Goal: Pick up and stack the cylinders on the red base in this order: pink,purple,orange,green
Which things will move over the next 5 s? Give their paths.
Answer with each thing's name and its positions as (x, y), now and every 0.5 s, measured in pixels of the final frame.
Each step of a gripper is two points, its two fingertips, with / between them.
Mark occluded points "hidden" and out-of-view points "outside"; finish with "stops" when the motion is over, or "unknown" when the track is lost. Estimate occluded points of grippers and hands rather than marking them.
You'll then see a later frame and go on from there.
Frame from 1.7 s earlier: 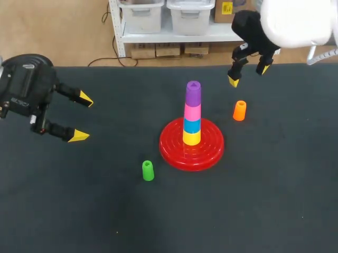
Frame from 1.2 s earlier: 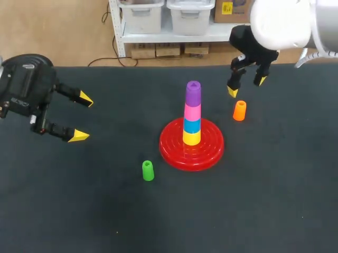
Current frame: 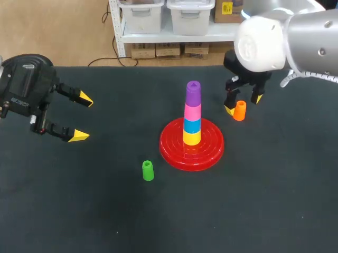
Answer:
orange cylinder: (240, 111) (240, 111) (240, 111) (240, 111) (240, 108) (239, 92) (231, 68) (216, 64) (201, 70) (197, 73) (194, 72)
robot's right gripper: (232, 113)/(254, 103) (230, 115)/(252, 105) (231, 116)/(254, 105) (236, 115)/(248, 109) (238, 114)/(246, 111) (238, 97)/(246, 93) (230, 71)/(239, 65) (212, 68)/(221, 60) (197, 76)/(205, 68) (197, 79)/(204, 71) (194, 78)/(200, 71)

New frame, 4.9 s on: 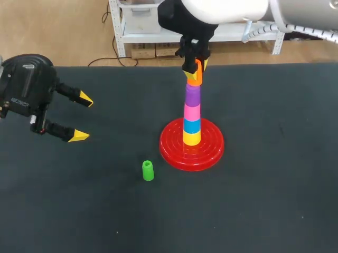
robot's right gripper: (194, 78)/(201, 71) (192, 77)/(199, 69) (194, 79)/(200, 72) (195, 81)/(201, 73) (193, 81)/(199, 74) (193, 81)/(199, 73) (194, 81)/(200, 74) (194, 83)/(200, 76) (193, 82)/(201, 73) (187, 82)/(206, 60) (171, 98)/(186, 68)

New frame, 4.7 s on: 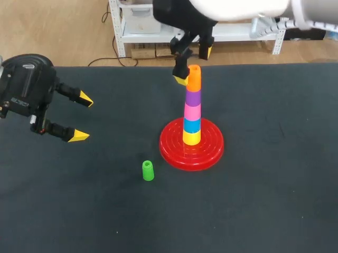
green cylinder: (148, 171) (148, 171) (148, 171) (148, 171) (148, 171) (148, 171) (148, 171) (148, 171) (147, 173) (150, 157) (155, 129)
robot's right gripper: (185, 83)/(203, 59) (165, 111)/(179, 79) (160, 148)/(168, 118) (149, 162)/(155, 134) (145, 174)/(150, 145) (146, 184)/(149, 156) (145, 184)/(148, 156) (146, 185)/(150, 158) (147, 177)/(148, 165) (147, 176)/(148, 168) (151, 161)/(152, 153)

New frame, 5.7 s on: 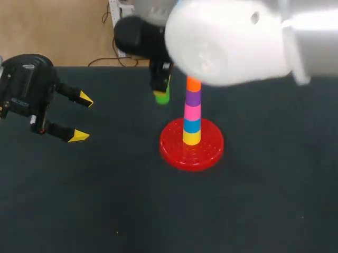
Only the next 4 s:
green cylinder: (162, 90) (190, 53) (199, 55) (195, 56) (195, 59) stops
robot's right gripper: (162, 92)/(165, 83) (187, 55)/(192, 47) (197, 56)/(202, 49) (193, 57)/(198, 50) (192, 60)/(197, 53) (194, 62)/(198, 56) (194, 64)/(198, 58) (191, 62)/(197, 53) (193, 67)/(210, 44)

